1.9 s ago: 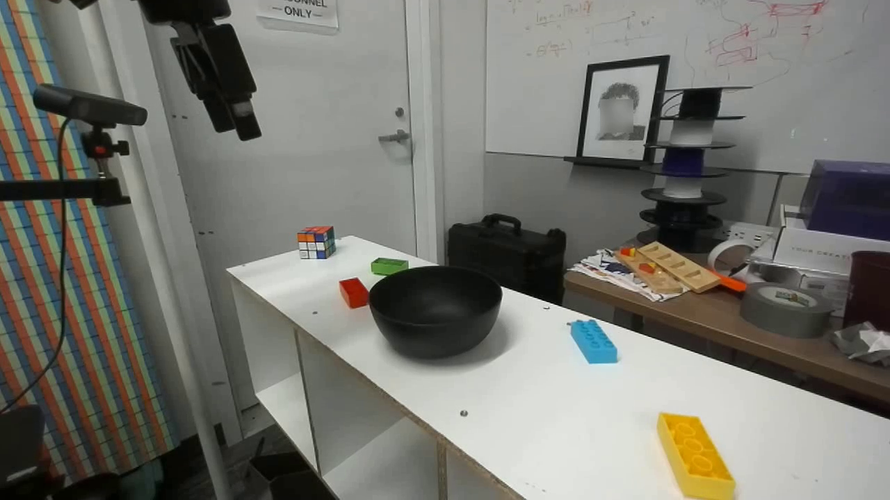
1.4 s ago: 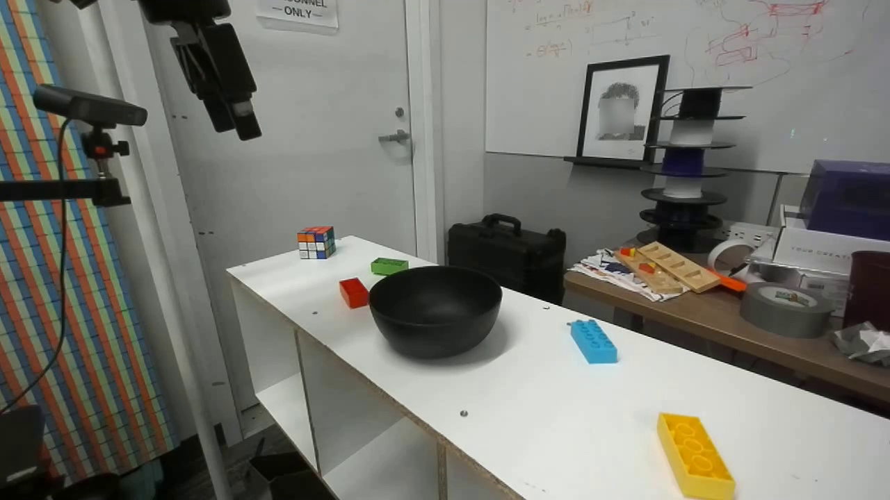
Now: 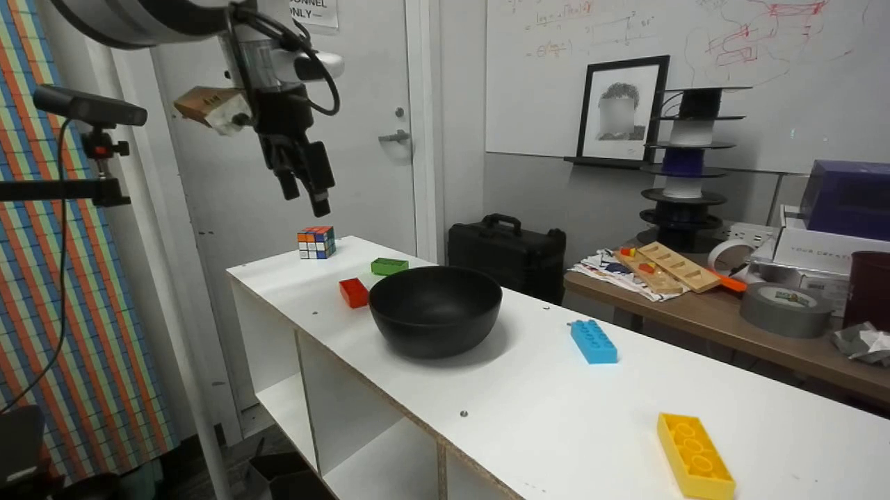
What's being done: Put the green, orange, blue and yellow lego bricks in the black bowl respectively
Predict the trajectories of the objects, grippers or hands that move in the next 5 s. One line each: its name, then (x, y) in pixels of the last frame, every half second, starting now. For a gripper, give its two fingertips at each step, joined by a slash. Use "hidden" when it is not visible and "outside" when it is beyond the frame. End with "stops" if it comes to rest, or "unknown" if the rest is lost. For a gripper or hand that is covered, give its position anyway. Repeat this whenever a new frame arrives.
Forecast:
green lego brick: (389, 267) (389, 267) (389, 267) (389, 267) (389, 267) (389, 267) (386, 266) (374, 262) (366, 239) (386, 203) (430, 215)
gripper: (322, 214)/(293, 199) (364, 237)/(339, 217) (390, 243)/(369, 221) (399, 252)/(388, 225) (389, 269)/(386, 241) (389, 281)/(388, 254) (385, 277)/(385, 264) (367, 274)/(367, 263) (359, 251)/(358, 242) (380, 207)/(377, 200) (427, 219)/(425, 210)

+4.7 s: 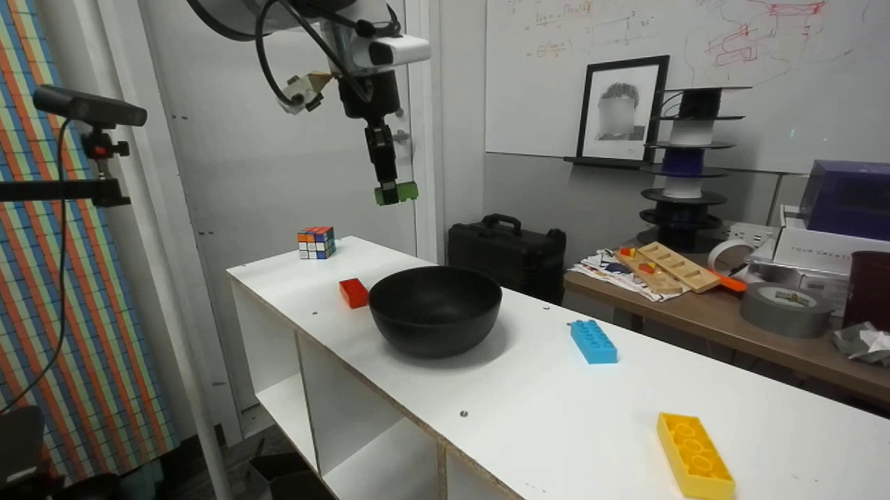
green lego brick: (396, 193) (447, 226) (429, 281) (425, 311) stops
gripper: (392, 203)/(389, 196) (442, 234)/(439, 225) (446, 280)/(441, 264) (409, 262)/(392, 244) (309, 250)/(284, 240) (313, 258)/(269, 250) (328, 268)/(274, 262) (332, 269)/(277, 263) (358, 263)/(297, 271) (378, 275)/(325, 290) (379, 288)/(346, 299)

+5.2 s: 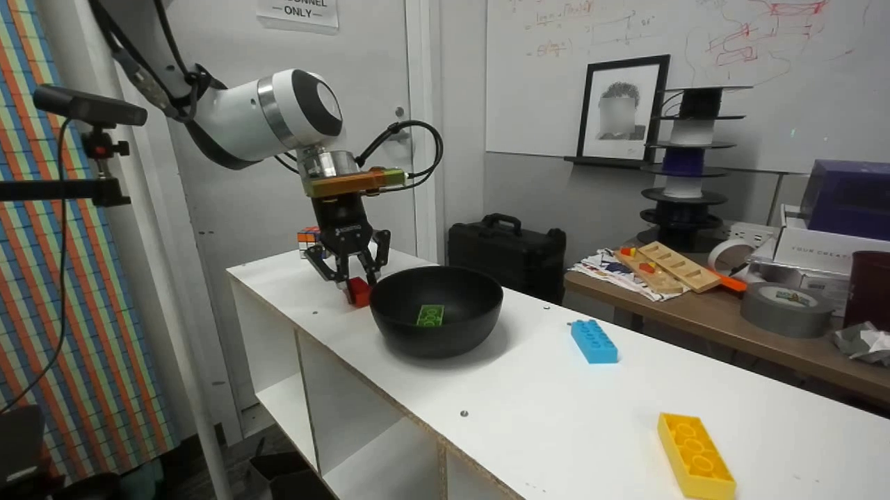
red-orange lego brick: (357, 292) (372, 258) (387, 225) (403, 208) (420, 252) (437, 297) (445, 318) stops
gripper: (375, 296)/(355, 303) (372, 292)/(352, 298) (381, 223)/(361, 230) (424, 212)/(402, 219) (466, 268)/(432, 275) (461, 248)/(403, 256) (455, 218)/(402, 225) (462, 219)/(409, 226) (558, 169)/(491, 185) (651, 179)/(558, 196) (715, 263)/(614, 276)

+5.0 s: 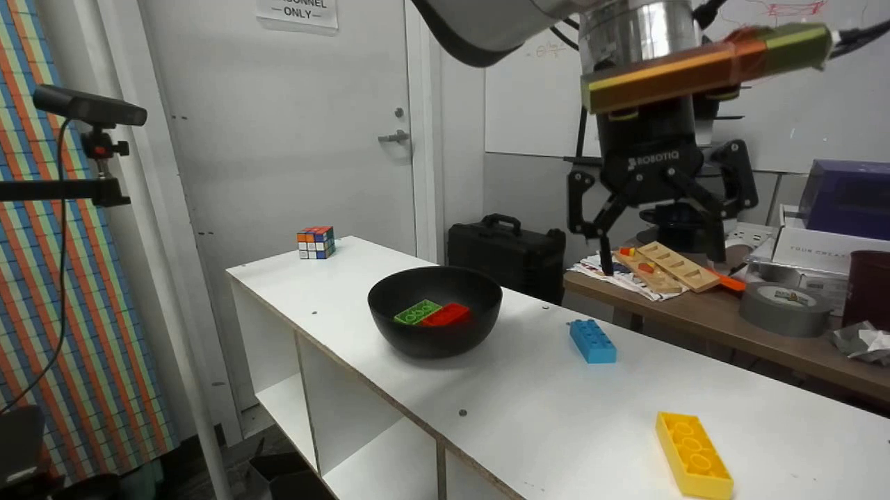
blue lego brick: (592, 340) (592, 340) (592, 340) (594, 339) (566, 315) (512, 247) (491, 257) (480, 287) (469, 318) stops
gripper: (715, 263)/(614, 276) (676, 338)/(596, 350) (631, 340)/(563, 353) (607, 350)/(577, 356) (582, 327)/(559, 334) (520, 252)/(501, 265) (471, 210)/(450, 225) (457, 247)/(430, 256) (473, 236)/(412, 251) (561, 204)/(476, 222) (834, 108)/(665, 149)

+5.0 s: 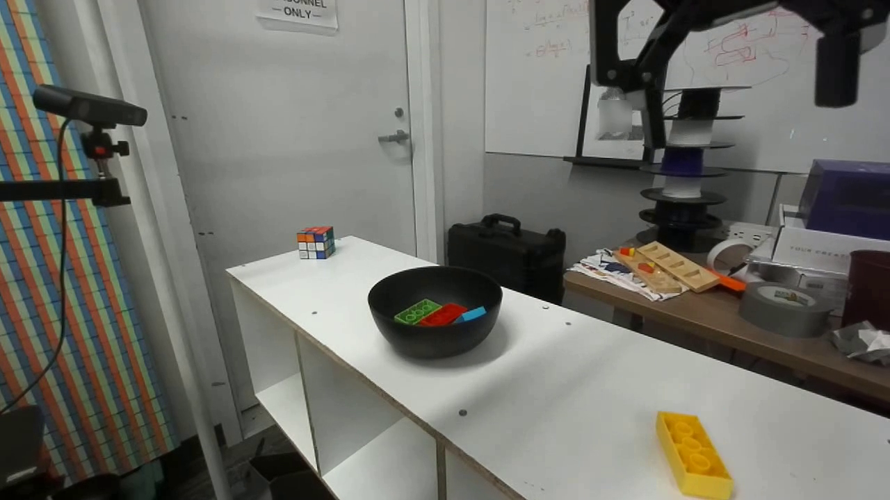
yellow lego brick: (694, 454) (694, 454) (694, 454) (694, 454) (694, 454) (699, 446) (653, 408) (560, 348) (467, 288) (428, 301) hidden
gripper: (834, 108)/(665, 149) (824, 249)/(674, 261) (823, 364)/(686, 362) (810, 452)/(681, 441) (777, 484)/(659, 472) (729, 480)/(679, 476) (709, 417)/(665, 415) (579, 290)/(543, 295) (446, 267)/(416, 272) (449, 285)/(420, 291) (455, 253)/(392, 268)

